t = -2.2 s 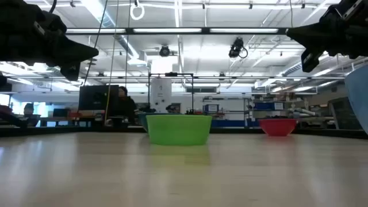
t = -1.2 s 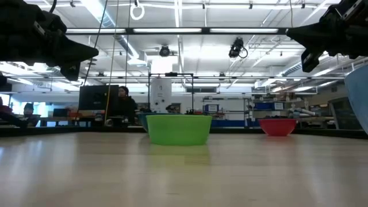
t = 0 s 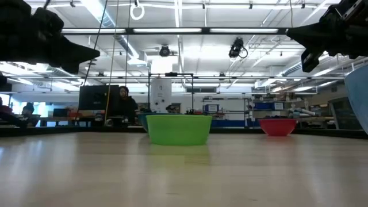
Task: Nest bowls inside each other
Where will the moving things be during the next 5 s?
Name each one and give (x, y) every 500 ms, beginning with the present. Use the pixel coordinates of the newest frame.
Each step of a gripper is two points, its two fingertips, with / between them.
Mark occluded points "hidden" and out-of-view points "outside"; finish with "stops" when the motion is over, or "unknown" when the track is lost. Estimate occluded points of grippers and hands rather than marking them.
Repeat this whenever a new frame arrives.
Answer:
light blue bowl: (359, 98) (359, 98) (359, 98) (359, 98) (359, 98) (359, 98) (358, 96) (319, 86) (250, 69) (219, 55) (136, 40)
robot's left gripper: (99, 54)/(98, 54) (100, 49)/(100, 49) (92, 14)/(92, 14) outside (88, 2)/(88, 2) (97, 13)/(97, 12) (102, 50)/(99, 36) (131, 37)/(127, 18) (186, 34)/(190, 25) (193, 41)/(198, 36) (164, 58)/(164, 58)
robot's right gripper: (287, 34)/(286, 35) (286, 37)/(285, 37) outside/(296, 0) (277, 62)/(277, 63) (288, 50)/(288, 50) outside outside outside (260, 63)/(260, 63) (238, 49)/(239, 50) (199, 16)/(208, 30)

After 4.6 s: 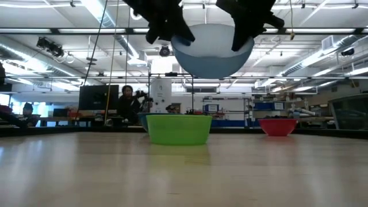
light blue bowl: (213, 52) (117, 37) (21, 21) hidden hidden hidden hidden hidden hidden hidden hidden
dark teal bowl: (162, 124) (162, 124) (162, 124) (162, 124) (162, 124) (162, 121) (154, 91) (147, 64) (152, 69) (156, 73) hidden
robot's left gripper: (189, 45)/(193, 42) (147, 68)/(147, 68) outside outside outside (17, 47)/(18, 36) (87, 60)/(96, 58) (115, 64)/(121, 63) (128, 59)/(129, 59) (132, 63)/(143, 55) (137, 72)/(138, 71)
robot's right gripper: (234, 48)/(235, 48) outside/(202, 11) (213, 25)/(224, 35) (203, 62)/(216, 69) (180, 102)/(193, 107) (178, 120)/(187, 124) (172, 89)/(173, 89) (168, 65)/(170, 65) (170, 65)/(171, 66) (175, 73)/(176, 74) (170, 67)/(174, 71)

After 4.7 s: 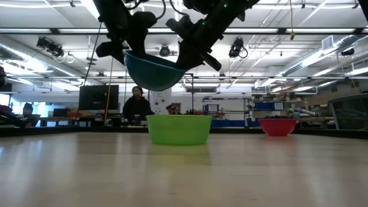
lime green bowl: (179, 129) (179, 129) (179, 129) (183, 128) (193, 126) (191, 114) (171, 86) (123, 69) (33, 21) hidden hidden
robot's left gripper: (136, 71)/(146, 65) (108, 71)/(108, 70) outside outside outside (131, 66)/(131, 51) (157, 76)/(161, 69) (133, 91)/(133, 90) (20, 33)/(20, 33) outside outside
robot's right gripper: (175, 73)/(176, 73) (174, 60)/(183, 70) (198, 83)/(213, 91) (199, 105)/(213, 113) (212, 126)/(222, 132) (206, 120)/(207, 121) (186, 83)/(186, 84) (192, 52)/(200, 56) (259, 104)/(264, 102) (263, 121)/(269, 118) (263, 125)/(268, 123)

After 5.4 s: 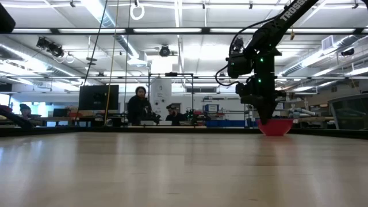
red bowl: (275, 127) (271, 126) (266, 126) (232, 111) (183, 70) (169, 49) (101, 67) (38, 61) hidden hidden hidden
robot's left gripper: outside outside outside (58, 59)/(56, 50) (153, 32)/(147, 26) (153, 37)/(144, 31) (117, 53)/(116, 53) outside outside outside outside
robot's right gripper: (265, 124)/(266, 124) (266, 124)/(266, 123) (264, 124)/(265, 123) (231, 106)/(232, 107) (188, 50)/(188, 52) (186, 28)/(185, 30) (182, 14)/(179, 27) (188, 40)/(191, 52) (188, 49)/(191, 61) (198, 68)/(203, 76) (198, 65)/(203, 74)

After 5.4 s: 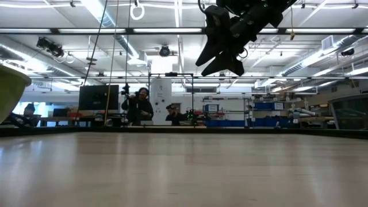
robot's left gripper: outside outside outside outside outside outside (122, 6)/(122, 6) (110, 16)/(110, 16) (98, 33)/(98, 33) (97, 39)/(97, 39) (93, 33)/(93, 33)
robot's right gripper: (198, 65)/(203, 75) (199, 66)/(204, 75) (193, 51)/(198, 61) outside outside outside (268, 0)/(268, 1) (281, 0)/(281, 0) (290, 12)/(290, 12) (299, 22)/(299, 22) (303, 27)/(303, 27)

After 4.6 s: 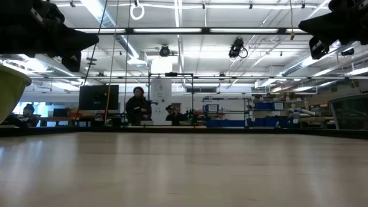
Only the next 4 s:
robot's left gripper: (97, 38)/(97, 38) (93, 37)/(93, 37) (94, 40)/(94, 40) (96, 45)/(96, 45) stops
robot's right gripper: (299, 27)/(299, 27) (303, 25)/(303, 26) (296, 31)/(296, 31) (297, 37)/(295, 39) stops

